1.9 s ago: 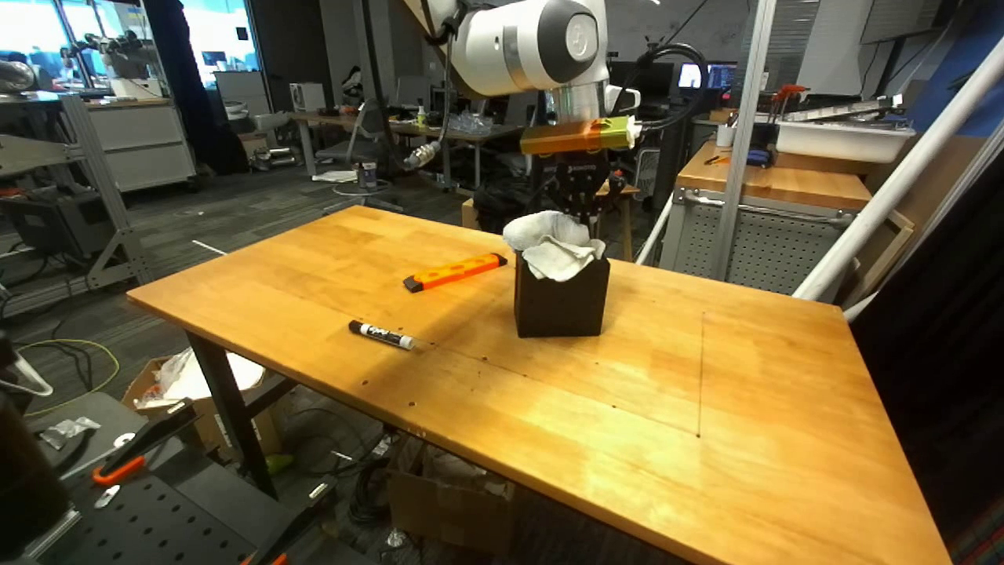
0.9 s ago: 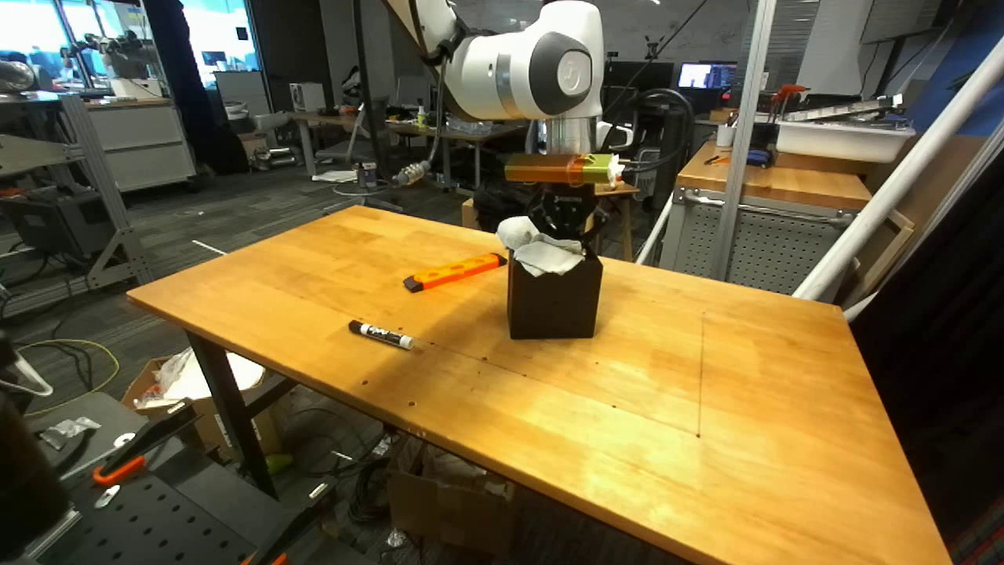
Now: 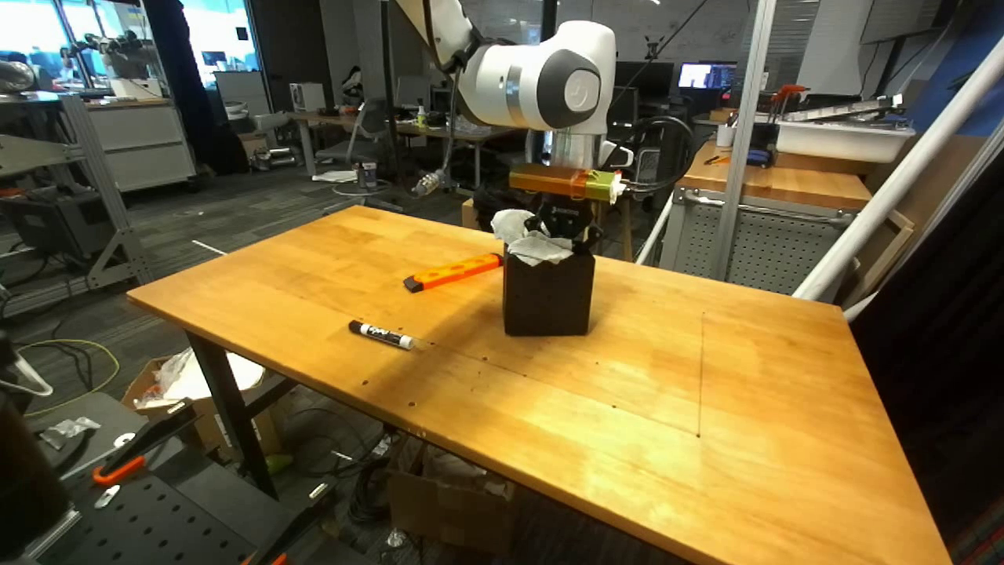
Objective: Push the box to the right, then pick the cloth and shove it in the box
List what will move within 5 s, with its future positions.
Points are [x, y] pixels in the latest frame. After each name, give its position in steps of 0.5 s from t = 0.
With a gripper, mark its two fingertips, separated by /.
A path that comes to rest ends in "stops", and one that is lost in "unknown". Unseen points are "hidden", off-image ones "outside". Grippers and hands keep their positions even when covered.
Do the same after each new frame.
gripper: [560, 279]/[559, 279] [566, 265]/[566, 265] [561, 227]/[560, 227] [531, 195]/[530, 195] [523, 210]/[523, 210] [513, 229]/[512, 229] [510, 224]/[509, 225] [520, 220]/[520, 220] [540, 226]/[540, 226] [558, 233]/[557, 233] [560, 248]/[560, 248]

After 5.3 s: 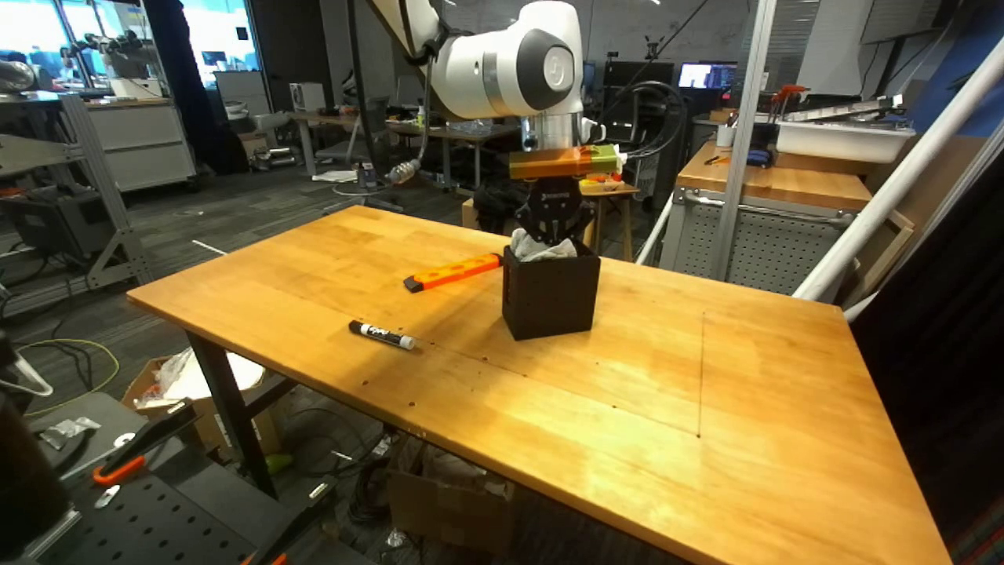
gripper: [558, 265]/[557, 265] [556, 280]/[555, 280] [549, 287]/[549, 287] [550, 285]/[549, 285] [562, 262]/[561, 262] [551, 250]/[551, 250] [522, 255]/[522, 255] [515, 258]/[514, 258] [516, 255]/[515, 255] [524, 247]/[524, 247] [532, 257]/[531, 257]

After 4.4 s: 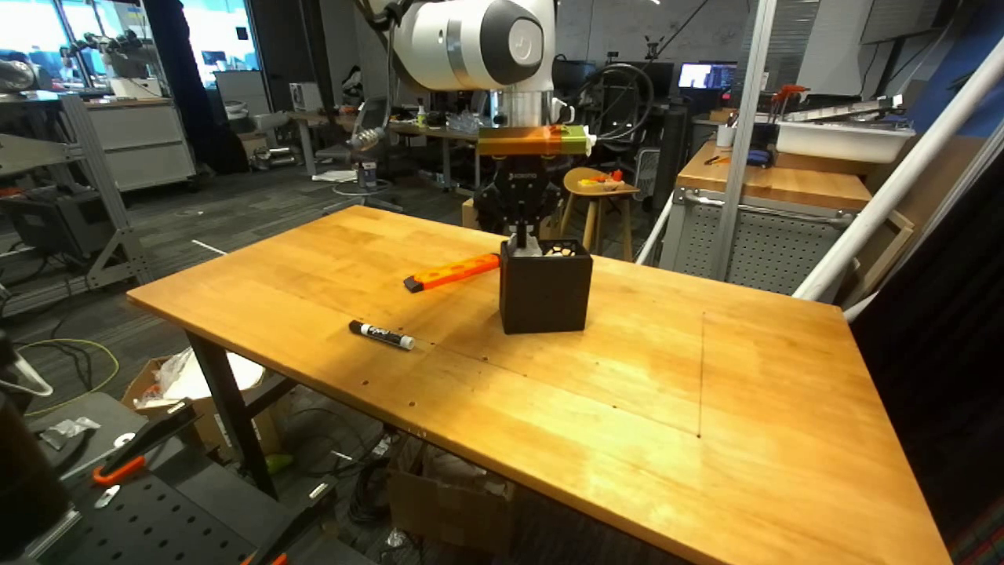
gripper: [522, 247]/[522, 247] [530, 254]/[530, 254] [540, 270]/[540, 270] [550, 278]/[550, 278] [559, 274]/[559, 274] [572, 259]/[571, 259] [568, 265]/[568, 265] [561, 272]/[560, 272] [551, 283]/[550, 283] [548, 285]/[547, 285] [567, 252]/[567, 252]

